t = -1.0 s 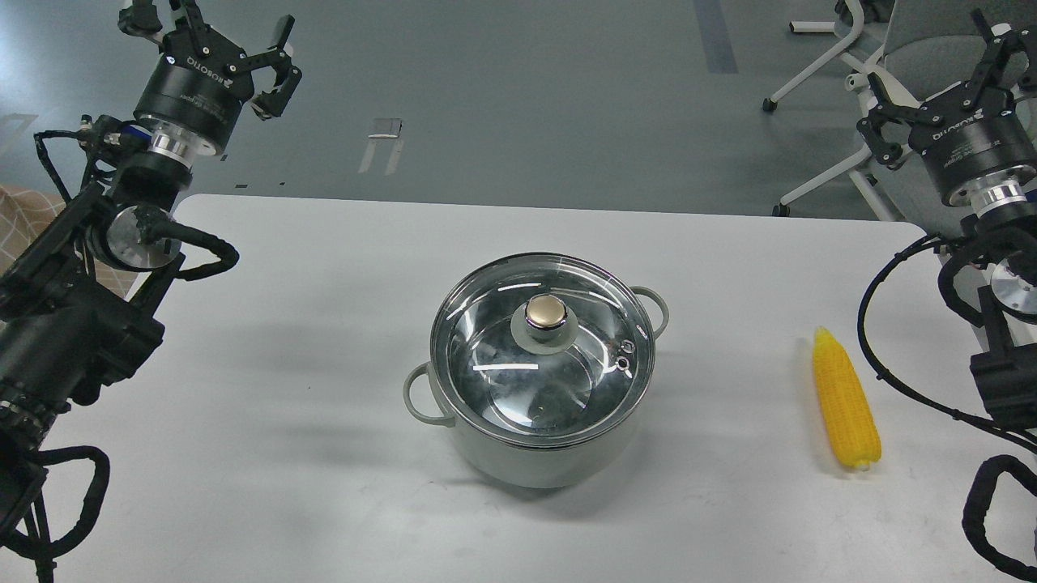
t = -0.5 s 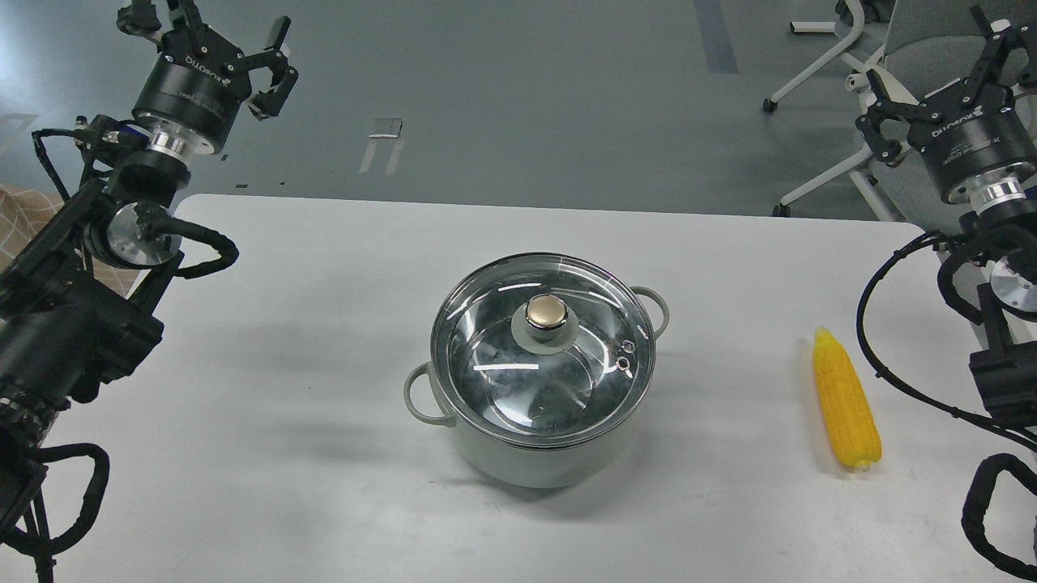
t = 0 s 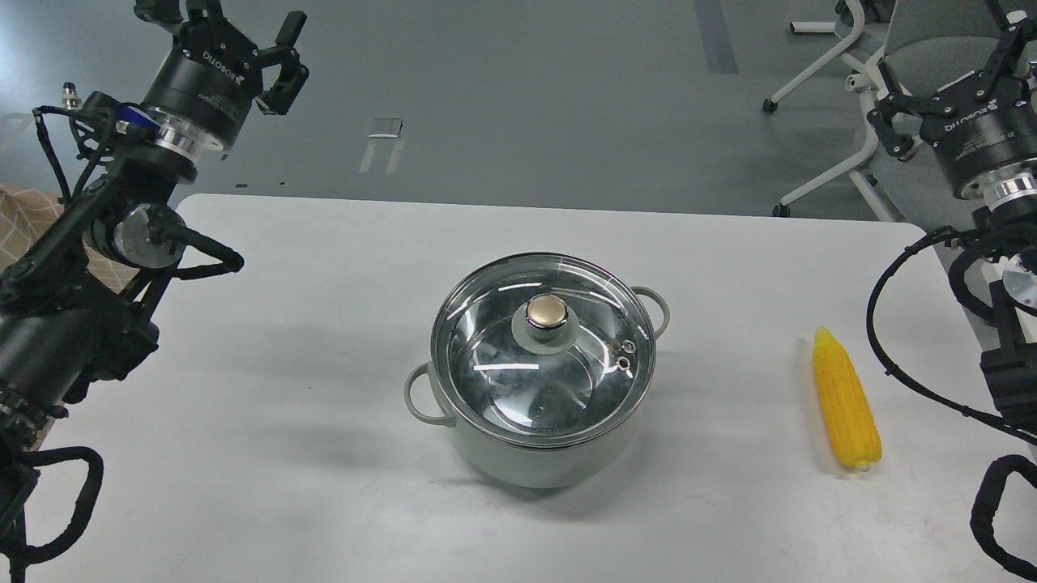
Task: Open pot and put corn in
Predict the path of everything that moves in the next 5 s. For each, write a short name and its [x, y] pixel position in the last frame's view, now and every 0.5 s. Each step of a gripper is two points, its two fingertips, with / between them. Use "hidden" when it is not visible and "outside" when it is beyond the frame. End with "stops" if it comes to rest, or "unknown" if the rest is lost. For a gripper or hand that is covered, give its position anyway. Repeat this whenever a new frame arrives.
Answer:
glass pot lid: [543, 348] [543, 348] [543, 348] [543, 348] [543, 347] [542, 326] [392, 283] [269, 269] [240, 325] [231, 356] [244, 370]
robot's left gripper: outside/[298, 6] [411, 18]/[394, 51] [559, 260]/[525, 204] [580, 329]/[555, 279] [571, 326]/[556, 297] [571, 303]/[560, 282] [430, 257]/[418, 236] [278, 225]/[262, 212] [253, 288]/[236, 280] [239, 323]/[222, 316] [258, 340]/[222, 326]
robot's right gripper: [994, 1]/[893, 59] [1001, 40]/[901, 93] [1024, 37]/[920, 90] [1035, 45]/[930, 96] [1032, 47]/[927, 97] [1031, 46]/[926, 96] [1021, 59]/[919, 108] [1018, 71]/[917, 119] [1015, 75]/[916, 122] [1006, 78]/[907, 124] [1002, 91]/[905, 137]

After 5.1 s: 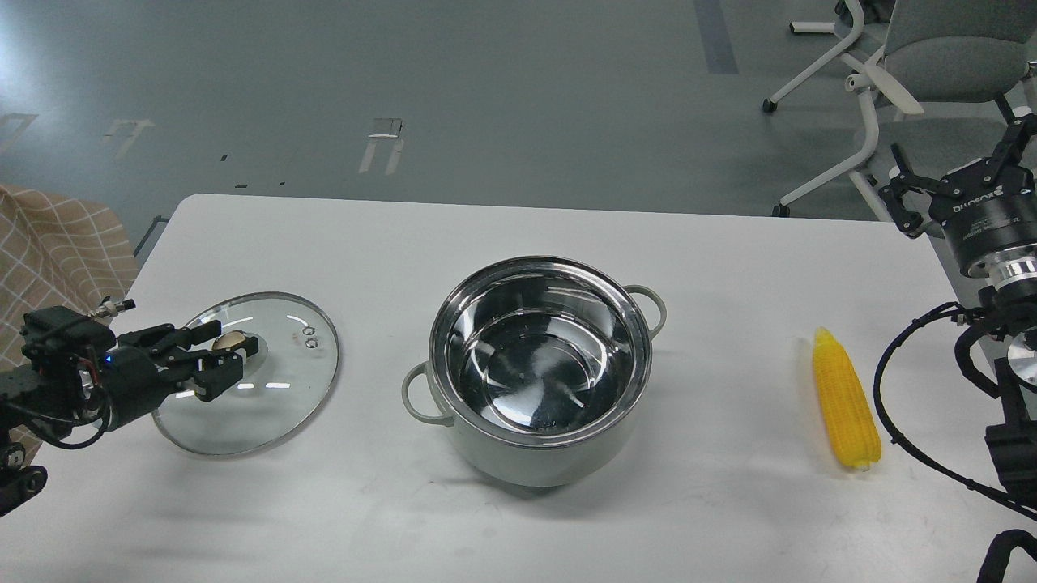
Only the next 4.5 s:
yellow corn cob: [846, 400] [846, 400] [846, 400] [846, 400] [845, 399] [832, 368] [746, 255] [556, 301] [542, 317] [540, 379]
robot's left gripper: [259, 341]/[219, 325] [198, 100]/[150, 106] outside outside outside outside outside outside outside outside
robot's right gripper: [1001, 94]/[905, 140] [993, 73]/[918, 143] [878, 193]/[912, 232] [854, 333]/[919, 339] [817, 387]/[867, 391] [827, 383]/[827, 383] [693, 220]/[693, 220] [524, 303]/[538, 298] [507, 332]/[558, 309] [517, 273]/[577, 256]

